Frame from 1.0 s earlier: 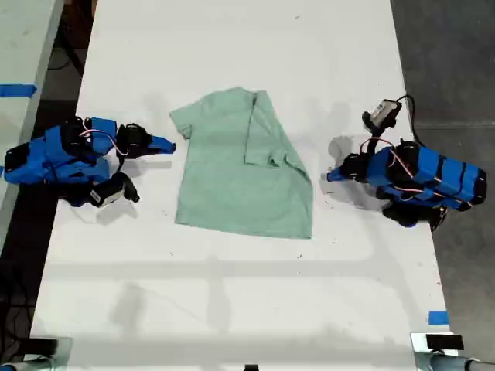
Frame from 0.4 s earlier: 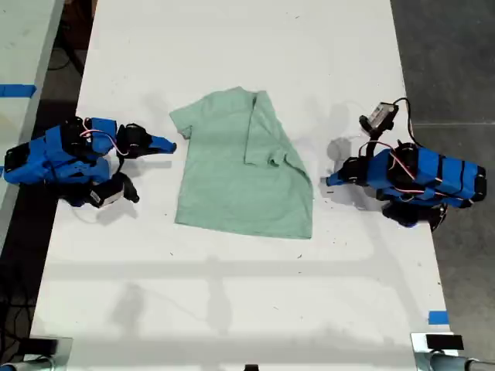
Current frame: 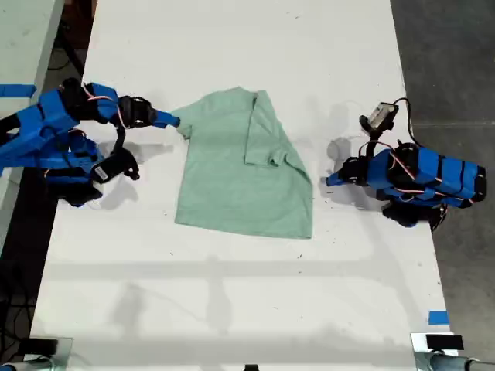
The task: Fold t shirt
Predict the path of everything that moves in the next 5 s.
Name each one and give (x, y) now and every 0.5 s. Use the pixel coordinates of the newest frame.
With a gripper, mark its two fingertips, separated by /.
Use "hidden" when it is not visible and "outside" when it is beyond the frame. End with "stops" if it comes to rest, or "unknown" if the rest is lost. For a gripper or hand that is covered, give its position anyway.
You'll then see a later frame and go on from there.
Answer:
robot's left gripper: (175, 126)/(181, 126) (176, 111)/(186, 111) (184, 109)/(185, 109) (240, 134)/(241, 134) (237, 132)/(238, 132) (178, 142)/(178, 142) (178, 155)/(178, 155) stops

